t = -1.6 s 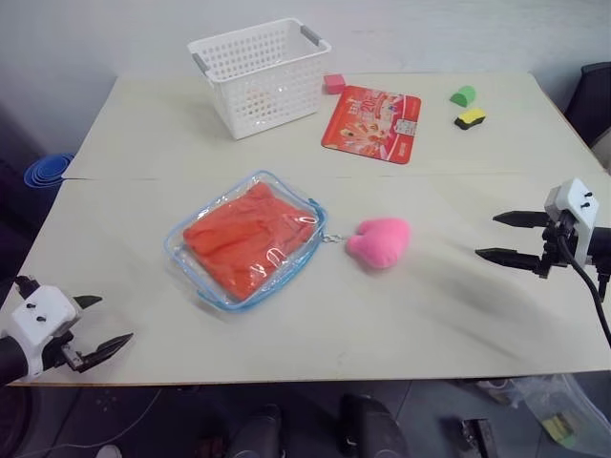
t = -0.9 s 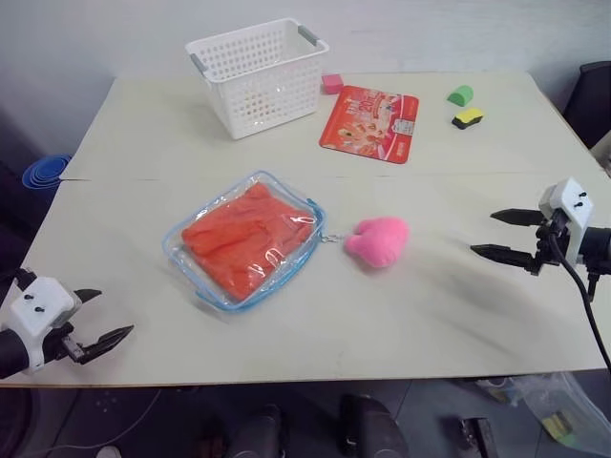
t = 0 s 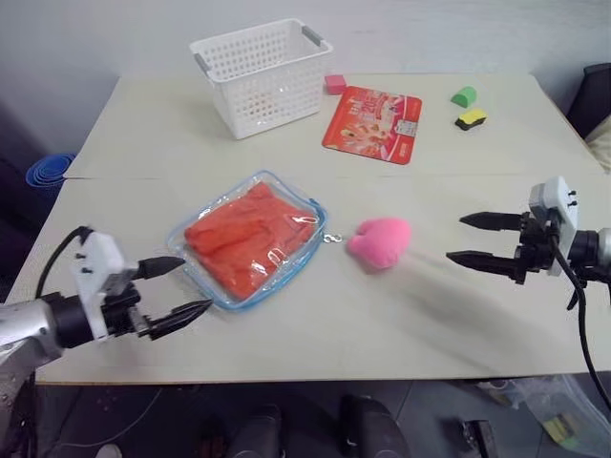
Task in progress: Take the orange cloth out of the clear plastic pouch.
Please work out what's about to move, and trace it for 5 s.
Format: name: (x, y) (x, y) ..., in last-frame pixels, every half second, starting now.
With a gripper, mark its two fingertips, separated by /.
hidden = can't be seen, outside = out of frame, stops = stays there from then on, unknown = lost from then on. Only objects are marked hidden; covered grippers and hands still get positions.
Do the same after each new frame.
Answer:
clear plastic pouch with blue trim: (246, 241) (250, 239) (253, 237) (255, 234) (267, 233) (323, 244) (334, 241) (331, 239) (330, 238) (329, 238) (323, 238)
orange cloth: (249, 239) (252, 238) (256, 237) (258, 233) (270, 231) (322, 240) (334, 237) (331, 236) (331, 236) (331, 236) (323, 236)
pink plush keychain: (381, 242) (383, 243) (385, 243) (387, 243) (395, 246) (431, 257) (442, 260) (440, 259) (441, 259) (437, 260) (409, 267)
left gripper: (186, 260)/(213, 302) (213, 269)/(234, 300) (240, 278)/(256, 299) (257, 287)/(264, 295) (254, 281)/(257, 286) (278, 277)/(277, 282) (290, 269)/(289, 284) (295, 248)/(295, 300) (282, 229)/(286, 284) stops
right gripper: (459, 220)/(446, 255) (448, 219)/(437, 257) (437, 217)/(428, 259) (433, 217)/(425, 262) (438, 223)/(434, 273) (434, 236)/(438, 295) (436, 238)/(435, 293) (445, 233)/(433, 273) (460, 251)/(434, 264) (455, 260)/(443, 262) (429, 263)/(418, 270)

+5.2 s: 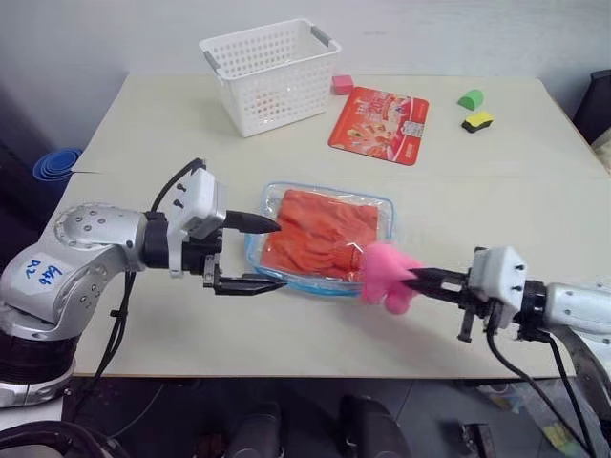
clear plastic pouch with blue trim: (321, 239) (326, 239) (326, 239) (326, 239) (331, 238) (346, 234) (360, 231) (367, 239) (368, 241) (371, 242) (373, 242)
orange cloth: (321, 236) (323, 238) (325, 239) (325, 239) (330, 237) (345, 232) (359, 227) (365, 234) (367, 238) (371, 239) (373, 239)
pink plush keychain: (390, 277) (351, 312) (336, 326) (335, 332) (324, 325) (294, 299) (264, 272) (224, 269) (229, 282) (240, 283) (241, 283)
left gripper: (283, 228)/(288, 281) (301, 244)/(304, 297) (325, 280)/(315, 331) (331, 316)/(321, 347) (314, 317)/(310, 329) (283, 293)/(282, 303) (252, 269)/(254, 277) (212, 264)/(215, 271) (213, 272)/(229, 301) (234, 199)/(244, 250) (340, 254)/(328, 299)
right gripper: (406, 271)/(400, 281) (359, 289)/(363, 333) (379, 270)/(381, 325) (392, 254)/(391, 303) (386, 262)/(389, 293) (405, 262)/(410, 280) (424, 261)/(432, 267) (436, 259)/(443, 265) (440, 261)/(438, 302) (476, 261)/(462, 307) (444, 273)/(427, 318)

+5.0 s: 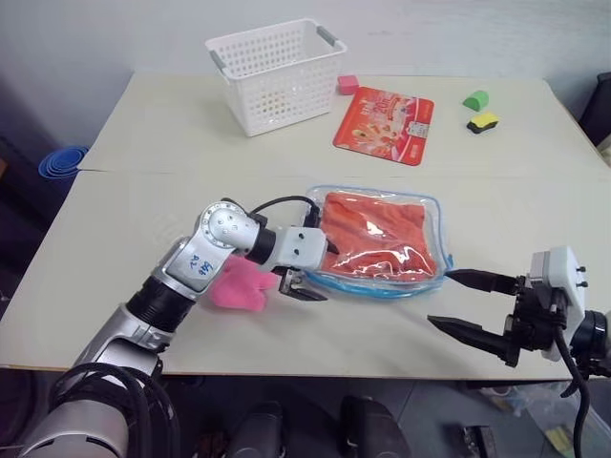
clear plastic pouch with blue trim: (373, 242) (377, 241) (382, 238) (384, 235) (384, 233) (383, 230) (382, 229) (382, 227) (378, 229) (360, 218) (357, 229)
orange cloth: (373, 239) (377, 237) (380, 235) (381, 233) (378, 232) (375, 231) (377, 230) (378, 229) (388, 247) (414, 280) (490, 273)
pink plush keychain: (241, 283) (243, 282) (259, 280) (272, 280) (275, 280) (278, 281) (282, 281) (286, 281) (298, 281) (301, 278) (304, 301)
left gripper: (340, 254)/(328, 299) (338, 263)/(334, 281) (347, 252)/(348, 258) (356, 241)/(358, 247) (360, 241)/(361, 246) (365, 241)/(367, 246) (367, 236)/(370, 241) (370, 230)/(373, 235) (366, 230)/(368, 236) (348, 233)/(349, 238) (330, 249)/(332, 257)
right gripper: (444, 273)/(427, 318) (446, 272)/(428, 316) (432, 276)/(418, 310) (402, 264)/(392, 289) (386, 251)/(377, 273) (380, 248)/(369, 267) (372, 248)/(366, 262) (364, 248)/(363, 256) (383, 264)/(383, 271) (417, 297)/(419, 304) (496, 288)/(496, 294)

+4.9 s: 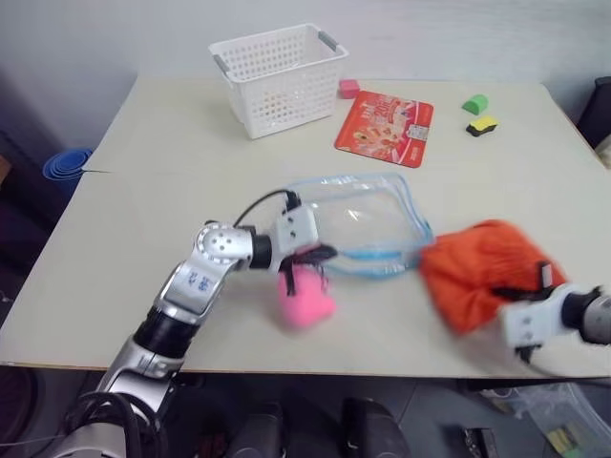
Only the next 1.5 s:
clear plastic pouch with blue trim: (356, 226) (358, 241) (361, 256) (362, 261)
orange cloth: (489, 274) (496, 268) (502, 262) (505, 260)
pink plush keychain: (305, 298) (303, 314) (301, 330) (300, 337)
left gripper: (336, 250)/(337, 255) (308, 245)/(312, 266) (280, 240)/(287, 278) (219, 236)/(228, 276)
right gripper: (490, 289)/(493, 293) (521, 281)/(511, 299) (553, 273)/(529, 305) (583, 305)/(573, 343)

